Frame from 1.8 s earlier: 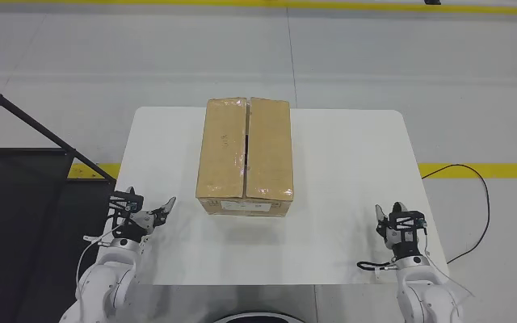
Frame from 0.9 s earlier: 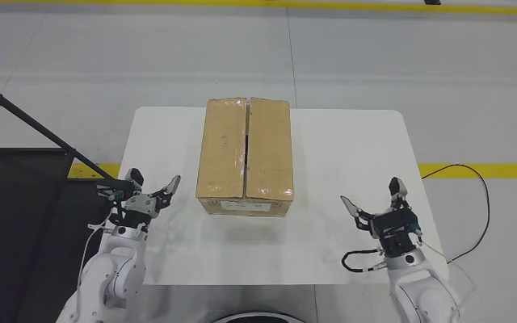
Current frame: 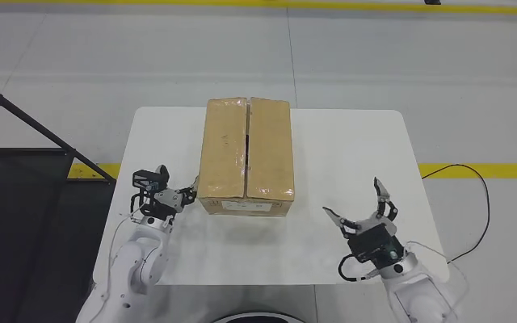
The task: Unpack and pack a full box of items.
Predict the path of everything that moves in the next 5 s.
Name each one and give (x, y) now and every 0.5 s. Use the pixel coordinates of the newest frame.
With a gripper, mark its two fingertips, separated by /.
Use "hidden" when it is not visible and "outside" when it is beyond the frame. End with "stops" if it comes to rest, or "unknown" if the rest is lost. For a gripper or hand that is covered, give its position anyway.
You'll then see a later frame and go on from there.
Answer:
cardboard box: (247, 159) (254, 160) (260, 161) (266, 161) (266, 161) (267, 161) (268, 163) (269, 165) (272, 166) (276, 166) (278, 166)
robot's left gripper: (160, 167)/(206, 177) (175, 170)/(220, 185) (189, 173)/(232, 192) (206, 176)/(247, 201) (209, 177)/(250, 203) (209, 177)/(250, 203) (184, 172)/(227, 193) (196, 183)/(234, 214) (216, 186)/(251, 222) (237, 192)/(269, 233) (246, 193)/(277, 236)
robot's right gripper: (320, 210)/(378, 177) (291, 219)/(334, 180) (290, 218)/(334, 179) (293, 207)/(334, 175) (295, 197)/(322, 169) (299, 181)/(305, 174) (303, 181)/(303, 181) (297, 191)/(302, 185) (296, 221)/(343, 184) (316, 211)/(374, 175) (319, 210)/(371, 177)

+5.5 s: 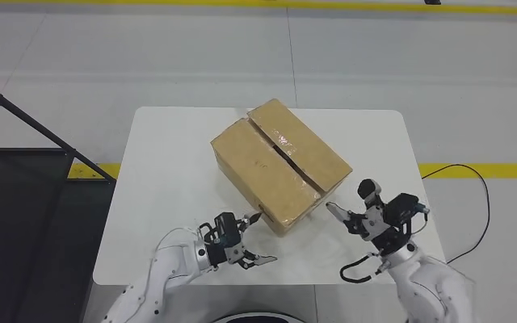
cardboard box: (279, 166) (283, 165) (286, 165) (286, 165) (286, 165) (286, 165) (286, 165) (289, 167) (292, 172) (295, 175) (296, 176)
robot's left gripper: (257, 208)/(276, 262) (275, 208)/(290, 264) (284, 206)/(300, 264) (193, 170)/(228, 217) (187, 163)/(222, 206) (157, 128)/(196, 153) (177, 120)/(218, 141) (198, 128)/(233, 154) (202, 141)/(235, 173) (209, 157)/(241, 193) (175, 139)/(215, 164)
robot's right gripper: (324, 206)/(364, 180) (326, 206)/(361, 181) (347, 197)/(367, 181) (347, 197)/(376, 176) (348, 197)/(376, 176) (353, 201)/(395, 167) (357, 200)/(403, 166) (358, 203)/(405, 168) (348, 204)/(394, 166) (341, 203)/(387, 163) (338, 203)/(385, 162)

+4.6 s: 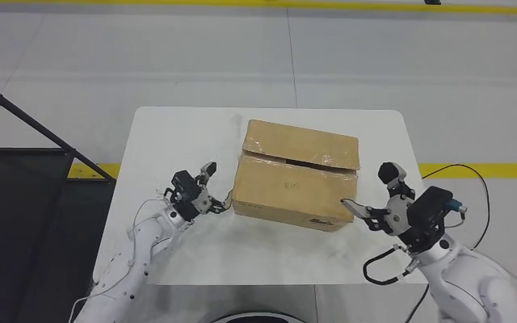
robot's left gripper: (211, 160)/(242, 198) (177, 131)/(217, 156) (207, 119)/(240, 147) (201, 110)/(239, 136) (164, 125)/(210, 141) (142, 145)/(192, 161) (130, 160)/(180, 173) (115, 160)/(167, 170) (151, 162)/(195, 187) (172, 151)/(213, 177) (170, 172)/(209, 211)
robot's right gripper: (339, 203)/(385, 162) (340, 203)/(387, 162) (356, 203)/(406, 167) (357, 203)/(408, 167) (342, 203)/(390, 162) (330, 205)/(375, 162) (324, 208)/(369, 162) (321, 207)/(366, 161) (319, 204)/(364, 158) (323, 201)/(369, 157) (319, 198)/(360, 158)

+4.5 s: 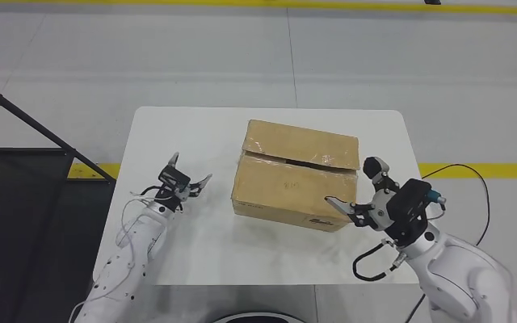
robot's left gripper: (172, 151)/(213, 177) (170, 172)/(209, 211) (157, 173)/(200, 216) (159, 176)/(199, 222) (142, 182)/(186, 226) (139, 183)/(184, 227) (138, 182)/(183, 224) (131, 177)/(177, 215) (133, 169)/(176, 201) (139, 168)/(181, 200) (150, 166)/(191, 200)
robot's right gripper: (323, 201)/(369, 157) (319, 198)/(360, 158) (325, 192)/(366, 157) (361, 168)/(379, 159) (345, 141)/(361, 144) (334, 139)/(349, 141) (340, 138)/(349, 137) (366, 160)/(363, 150) (360, 169)/(354, 166) (356, 179)/(342, 176) (383, 201)/(341, 190)

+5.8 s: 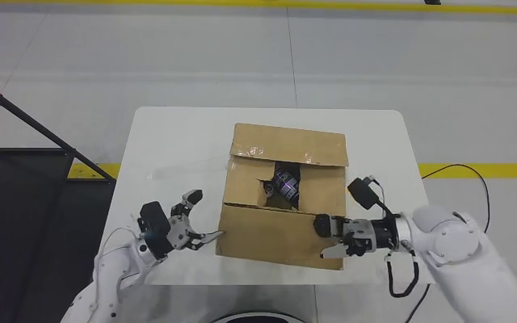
robot's left gripper: (196, 187)/(224, 235) (198, 190)/(226, 236) (198, 190)/(226, 236) (198, 190)/(226, 236) (198, 190)/(226, 236) (198, 190)/(226, 236) (198, 190)/(226, 236) (198, 190)/(226, 236) (184, 181)/(218, 225) (173, 169)/(215, 195) (191, 170)/(230, 200)
robot's right gripper: (322, 257)/(315, 222) (379, 197)/(340, 188) (373, 185)/(337, 186) (351, 163)/(331, 178) (351, 145)/(331, 163) (353, 108)/(333, 126) (333, 93)/(332, 111) (327, 98)/(332, 115) (324, 100)/(320, 111) (295, 139)/(299, 152) (283, 146)/(289, 160)

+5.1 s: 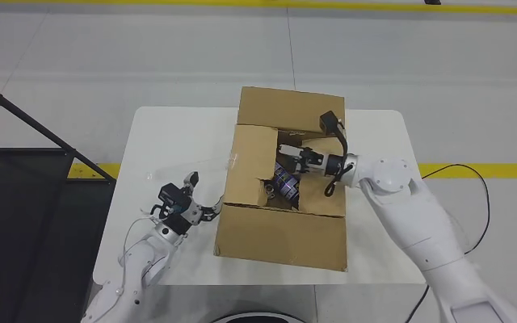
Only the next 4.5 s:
robot's left gripper: (192, 170)/(231, 200) (196, 172)/(235, 204) (175, 174)/(217, 202) (141, 180)/(187, 202) (120, 189)/(168, 207) (120, 189)/(167, 207) (117, 188)/(164, 207) (109, 163)/(159, 199) (195, 136)/(230, 189) (259, 133)/(289, 175)
robot's right gripper: (280, 147)/(286, 161) (268, 150)/(273, 165) (267, 138)/(265, 155) (237, 132)/(240, 141) (190, 155)/(209, 154) (182, 160)/(205, 158) (183, 159)/(204, 158) (224, 176)/(230, 154) (331, 205)/(320, 165) (377, 207)/(361, 171)

